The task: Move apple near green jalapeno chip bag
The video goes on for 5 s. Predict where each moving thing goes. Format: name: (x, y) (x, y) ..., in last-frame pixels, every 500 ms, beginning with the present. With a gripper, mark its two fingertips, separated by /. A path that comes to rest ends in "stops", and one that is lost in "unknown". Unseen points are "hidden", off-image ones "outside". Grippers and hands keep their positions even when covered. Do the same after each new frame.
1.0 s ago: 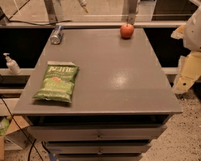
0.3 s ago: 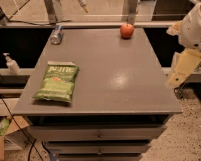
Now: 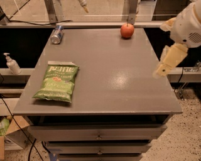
robot gripper: (156, 76)/(156, 69) (147, 64)/(149, 58) (146, 63)/(148, 58) (136, 53)/(137, 49) (127, 44)/(127, 40) (124, 44)/(124, 41) (121, 45)/(122, 41) (116, 44)/(117, 40) (113, 42)/(114, 39) (113, 37)/(114, 34) (115, 33)/(117, 30)

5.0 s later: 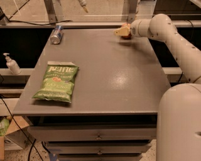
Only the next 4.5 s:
red apple: (127, 31) (126, 31) (125, 32) (118, 27) (112, 26) (108, 28) (102, 36) (94, 49) (89, 59) (86, 61)
robot gripper: (115, 33)/(117, 30) (118, 33)/(121, 29) (118, 34)/(121, 29) (111, 31)/(114, 24) (105, 31)/(108, 23) (102, 33)/(104, 24) (96, 42)/(98, 32) (89, 55)/(91, 44) (84, 66)/(85, 53) (81, 69)/(83, 56)

